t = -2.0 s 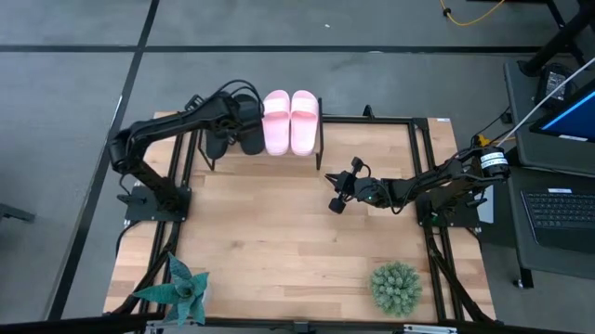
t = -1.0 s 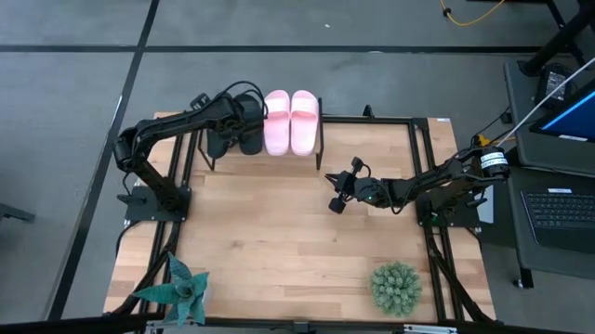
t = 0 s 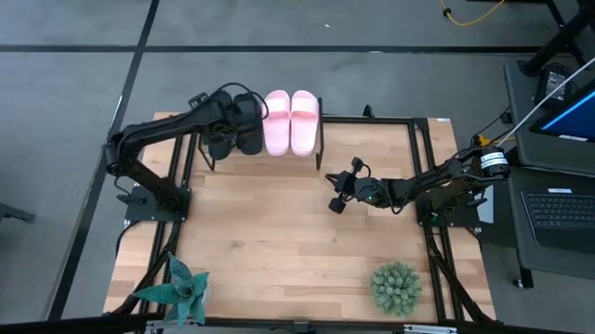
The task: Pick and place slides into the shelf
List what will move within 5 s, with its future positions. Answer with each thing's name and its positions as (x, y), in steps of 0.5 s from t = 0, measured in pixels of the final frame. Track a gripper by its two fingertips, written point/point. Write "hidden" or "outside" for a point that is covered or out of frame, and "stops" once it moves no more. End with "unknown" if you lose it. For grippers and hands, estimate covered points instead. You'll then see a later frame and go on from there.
robot's left gripper: (209, 116)/(213, 122) (203, 120)/(208, 126) (200, 125)/(205, 131) (205, 125)/(210, 131) (207, 124)/(213, 129) (204, 131)/(211, 135) (203, 131)/(209, 134) (204, 129)/(211, 131) (204, 127)/(210, 129) (204, 125)/(211, 127) (206, 122)/(213, 125)

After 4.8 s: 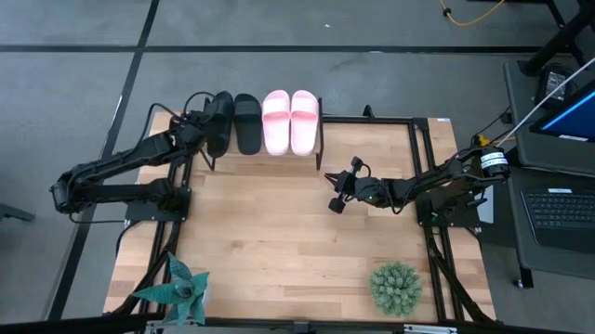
robot's left gripper: (206, 122)/(212, 125) (206, 122)/(213, 125) (208, 123)/(211, 124) (212, 120)/(212, 120) (218, 119)/(218, 119) (227, 135)/(227, 135) (238, 147)/(238, 147) (227, 147)/(227, 147) (223, 144)/(223, 144) (223, 149)/(223, 149) (224, 150)/(224, 150)

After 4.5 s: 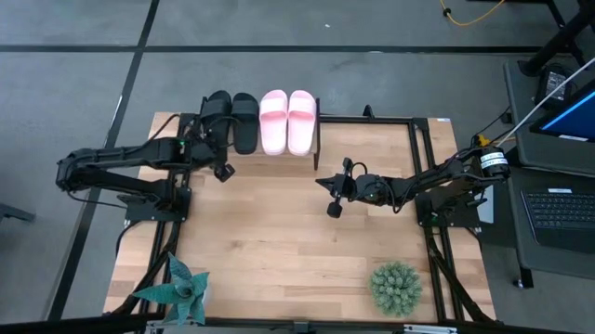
robot's left gripper: (223, 149)/(223, 149) (224, 150)/(224, 150) (225, 152)/(225, 152) (230, 154)/(230, 154) (220, 150)/(220, 150) (222, 153)/(222, 153) (227, 137)/(227, 137) (226, 147)/(226, 147) (227, 172)/(227, 172) (236, 183)/(236, 183) (238, 185)/(238, 185)
robot's right gripper: (316, 181)/(316, 181) (316, 181)/(316, 181) (316, 181)/(316, 181) (316, 181)/(316, 181) (316, 181)/(316, 181) (316, 181)/(316, 181) (316, 181)/(316, 181) (313, 185)/(314, 185) (311, 192)/(311, 191) (312, 189)/(312, 188) (352, 173)/(352, 172)

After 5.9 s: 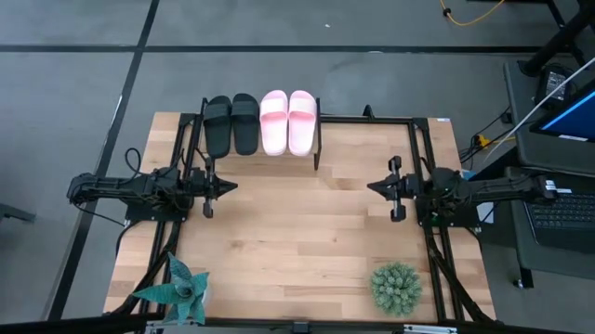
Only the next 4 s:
robot's right gripper: (367, 187)/(367, 186) (365, 192)/(365, 192) (365, 194)/(365, 192) (371, 195)/(371, 194) (374, 197)/(373, 196) (373, 190)/(373, 189) stops

